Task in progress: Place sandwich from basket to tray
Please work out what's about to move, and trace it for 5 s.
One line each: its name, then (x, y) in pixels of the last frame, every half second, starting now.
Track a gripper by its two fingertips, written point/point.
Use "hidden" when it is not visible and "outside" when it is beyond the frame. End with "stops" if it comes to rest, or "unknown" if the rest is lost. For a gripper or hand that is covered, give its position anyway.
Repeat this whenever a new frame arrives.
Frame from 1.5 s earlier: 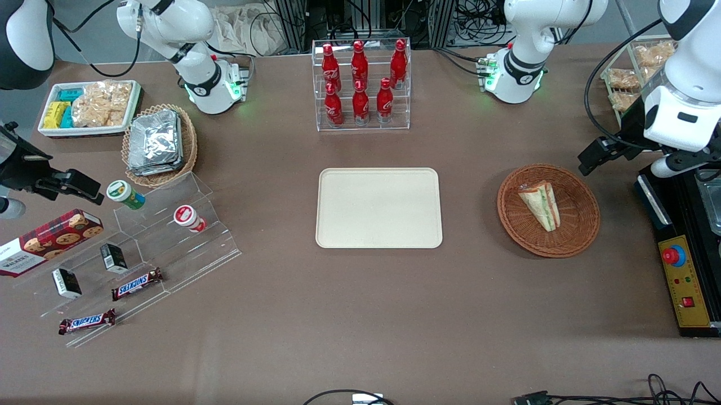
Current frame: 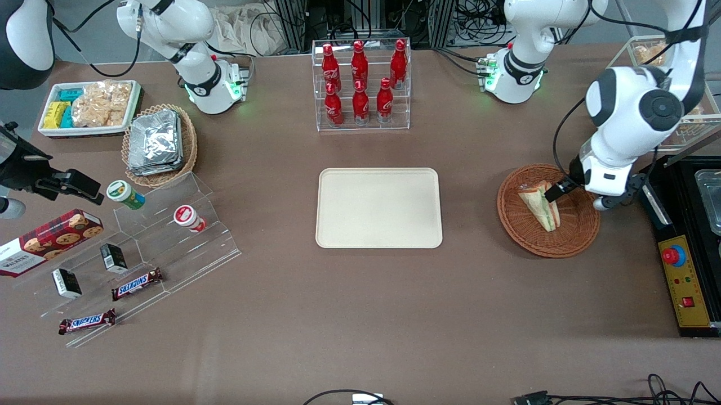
wrapped triangular sandwich: (542, 205) (542, 205) (542, 205) (545, 208) (577, 180) (507, 161) (446, 149) (427, 177) (424, 194) (427, 208) (428, 217)
right gripper: (577, 200)/(591, 194) (559, 204)/(573, 197) (542, 208)/(555, 201) (544, 208)/(555, 202) (578, 179)/(590, 172) (502, 158)/(520, 154) (436, 145)/(457, 145) (419, 178)/(436, 178) (417, 198)/(433, 198) (419, 215)/(435, 215) (420, 226)/(438, 226)

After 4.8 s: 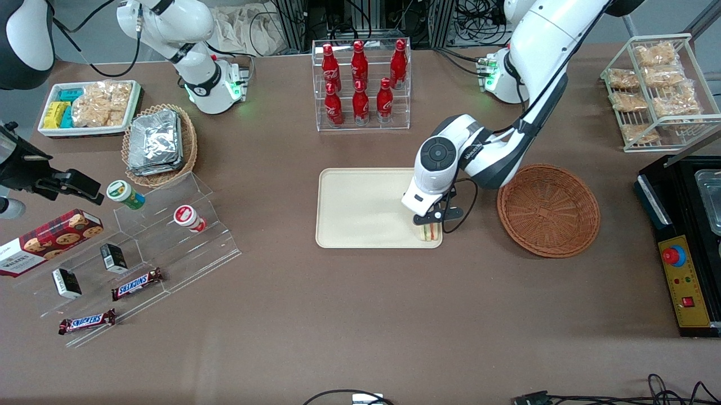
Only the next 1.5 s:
right gripper: (421, 226)/(437, 226) (431, 219)/(452, 218) (502, 190)/(524, 188) (622, 185)/(644, 180)

